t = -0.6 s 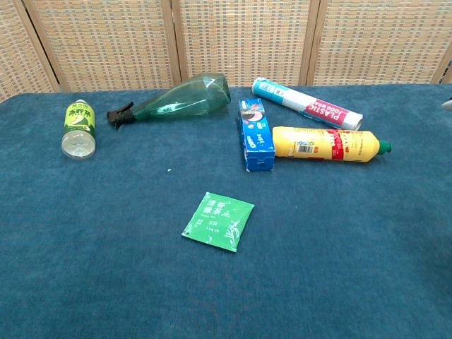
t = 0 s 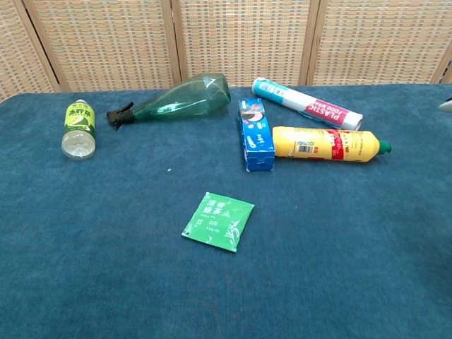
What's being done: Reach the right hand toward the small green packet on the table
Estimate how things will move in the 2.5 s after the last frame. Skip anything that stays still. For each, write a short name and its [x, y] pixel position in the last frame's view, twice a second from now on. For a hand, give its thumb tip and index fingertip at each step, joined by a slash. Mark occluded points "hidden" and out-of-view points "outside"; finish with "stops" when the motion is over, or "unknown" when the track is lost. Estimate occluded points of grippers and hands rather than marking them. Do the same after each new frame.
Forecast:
right robot hand: [451, 217]/[439, 107] [448, 217]/[428, 109] [411, 209]/[362, 105] [324, 243]/[276, 180] [272, 261]/[232, 215] [256, 267]/[218, 220]

